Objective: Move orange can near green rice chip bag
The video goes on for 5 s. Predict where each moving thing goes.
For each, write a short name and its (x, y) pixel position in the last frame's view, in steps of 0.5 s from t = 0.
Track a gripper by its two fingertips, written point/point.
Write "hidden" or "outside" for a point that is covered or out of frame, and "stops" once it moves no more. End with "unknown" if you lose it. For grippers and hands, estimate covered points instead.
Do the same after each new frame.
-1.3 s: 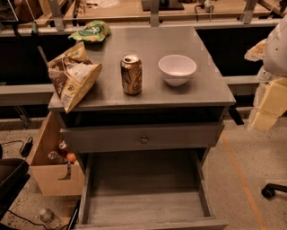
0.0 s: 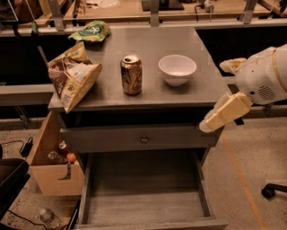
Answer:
orange soda can: (132, 75) (132, 75) (132, 75) (132, 75) (132, 75) (132, 75) (132, 75) (132, 75) (130, 75) (128, 76) (125, 68)
robot gripper: (202, 128)/(222, 66) (189, 124)/(215, 70) (179, 109)/(216, 62) (165, 98)/(200, 56) (151, 88)/(184, 50) (137, 79)/(169, 44) (124, 80)/(157, 47) (112, 81)/(142, 52) (110, 77)/(131, 55) (111, 72)/(125, 58) (110, 63)/(123, 51)

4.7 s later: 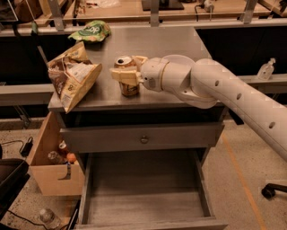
orange soda can: (127, 76) (125, 55) (126, 17) (119, 2) (113, 0) (113, 4) (113, 7) (118, 16) (117, 23) stops
robot gripper: (111, 72)/(124, 59) (110, 50)/(123, 38) (109, 8)/(124, 0) (103, 0)/(117, 0) (98, 0)/(111, 0) (98, 0)/(111, 0) (98, 0)/(111, 0) (103, 7)/(116, 3) (105, 15)/(117, 11) (105, 17)/(116, 12) (103, 17)/(115, 13)

